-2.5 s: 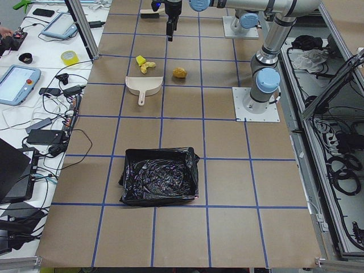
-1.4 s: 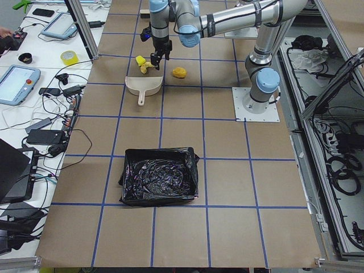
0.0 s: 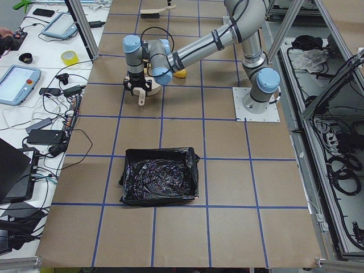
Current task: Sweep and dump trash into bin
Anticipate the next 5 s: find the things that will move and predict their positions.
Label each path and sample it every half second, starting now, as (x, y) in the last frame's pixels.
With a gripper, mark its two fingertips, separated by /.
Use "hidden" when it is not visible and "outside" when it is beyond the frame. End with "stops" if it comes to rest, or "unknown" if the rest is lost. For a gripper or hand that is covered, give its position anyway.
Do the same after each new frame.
hand brush with black bristles: (154, 13) (154, 13) (154, 13) (154, 13) (154, 13) (154, 13) (152, 16) (150, 19) (149, 23) (150, 34) (151, 45)
robot's left gripper: (133, 96)/(147, 96) (135, 99)/(145, 99) (136, 101)/(145, 100) (137, 103)/(145, 102) (138, 103)/(144, 102) stops
robot's right gripper: (168, 8)/(166, 2) (168, 11)/(166, 5) (168, 13)/(166, 7) (168, 14)/(167, 9) (168, 15)/(167, 10) (168, 13)/(167, 11) (167, 12)/(167, 10) (164, 11)/(165, 9) (163, 23)/(163, 21) (165, 36)/(165, 34) (166, 46)/(166, 43)

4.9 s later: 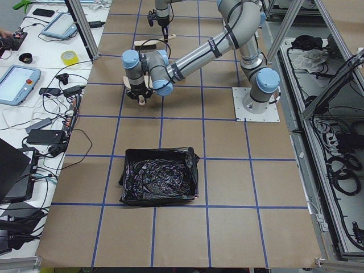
beige dustpan: (142, 86) (143, 86) (143, 86) (143, 86) (143, 86) (144, 85) (148, 87) (155, 88) (168, 86) (172, 87) (175, 88)
hand brush with black bristles: (151, 43) (153, 50) hidden hidden (155, 72) (155, 69) (156, 58) (161, 48) (172, 44) (179, 52) (185, 60)
yellow sponge piece: hidden hidden hidden (146, 75) (149, 81) (150, 81) (154, 84) (161, 85) (173, 83) (180, 85) (184, 86)
robot's left gripper: (140, 102)/(146, 102) (141, 102)/(146, 101) (141, 101)/(147, 101) (141, 101)/(146, 101) (141, 101)/(146, 101) (140, 101)/(146, 100) (142, 102)/(148, 102) (151, 103)/(157, 103) (163, 100)/(169, 100) (170, 100)/(176, 99) (170, 101)/(176, 101)
robot's right gripper: (166, 44)/(166, 41) (166, 50)/(166, 47) (167, 58)/(167, 55) (168, 67)/(168, 65) (169, 73)/(169, 70) (170, 74)/(170, 71) (168, 62)/(168, 60) (174, 46)/(174, 43) (186, 47)/(187, 44) (196, 55)/(197, 53) (197, 65)/(198, 62)

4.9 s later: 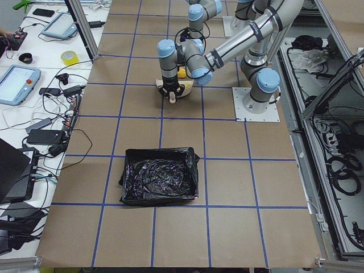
beige dustpan: (175, 88) (175, 88) (174, 88) (170, 86) (167, 85) (166, 87) (169, 100) (173, 119) (178, 137) (181, 156) (183, 175)
hand brush with black bristles: (185, 59) (186, 63) (186, 65) (183, 61) (179, 55) (165, 33) (159, 22) (155, 15) (152, 8) stops
yellow sponge piece: (184, 86) (184, 86) (183, 85) (181, 84) (178, 83) (178, 84) (177, 99) (176, 120) (176, 140) (175, 159) (176, 178)
orange-yellow potato-like lump: (180, 73) (180, 74) (176, 76) (165, 78) (155, 80) (153, 82) (156, 94) (161, 111) (166, 128) (167, 146) (168, 166)
robot's left gripper: (170, 101)/(176, 101) (171, 101)/(176, 101) (171, 102)/(177, 101) (170, 102)/(176, 101) (167, 103)/(173, 103) (165, 108)/(171, 108) (167, 120)/(174, 120) (176, 143)/(184, 144) (183, 167)/(191, 167) (183, 188)/(192, 187) (186, 206)/(195, 204)
robot's right gripper: (197, 63)/(198, 60) (196, 70)/(197, 67) (195, 80)/(196, 78) (194, 80)/(195, 77) (191, 65)/(192, 62) (178, 32)/(179, 29) (164, 7)/(165, 5) (162, 1)/outside (163, 6)/(164, 4) (165, 10)/(165, 8) (167, 11)/(168, 9)

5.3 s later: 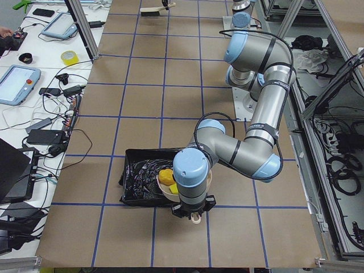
beige dustpan: (184, 185) (182, 186) (179, 186) (174, 181) (169, 171) (166, 163) (164, 157) (163, 153) (165, 125) (166, 96) (157, 65)
yellow sponge piece: (176, 188) (170, 186) (164, 183) (162, 182) hidden hidden hidden (142, 183) stops
orange-yellow potato-like lump: (168, 177) (164, 173) (160, 169) (159, 165) stops
robot's left gripper: (190, 217)/(199, 215) (186, 217)/(195, 214) (172, 205)/(182, 203) (163, 189)/(173, 188) (156, 169)/(167, 168) (157, 155)/(168, 155) (154, 150)/(165, 151) (151, 147)/(161, 148) (147, 126)/(156, 129) (152, 102)/(159, 104) (148, 82)/(155, 83)
robot's right gripper: (167, 12)/(168, 10) (165, 12)/(165, 10) (166, 11)/(166, 9) (167, 13)/(167, 11) (168, 14)/(168, 11) (167, 13)/(167, 8) (165, 6)/outside outside outside outside outside

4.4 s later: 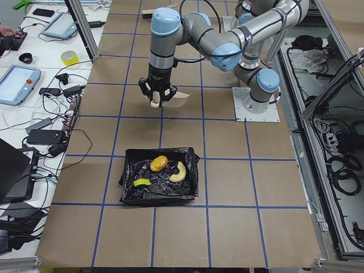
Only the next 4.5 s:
beige dustpan: (167, 99) (157, 68) (151, 69) (144, 74) (143, 78) (143, 81) stops
robot's left gripper: (152, 105)/(160, 108) (149, 83)/(156, 84) (143, 82)/(149, 82) (134, 91)/(140, 91) (134, 93)/(139, 93) (134, 95)/(140, 95) (129, 89)/(140, 90) (137, 68)/(149, 66) (149, 45)/(161, 38) (158, 39)/(165, 29)

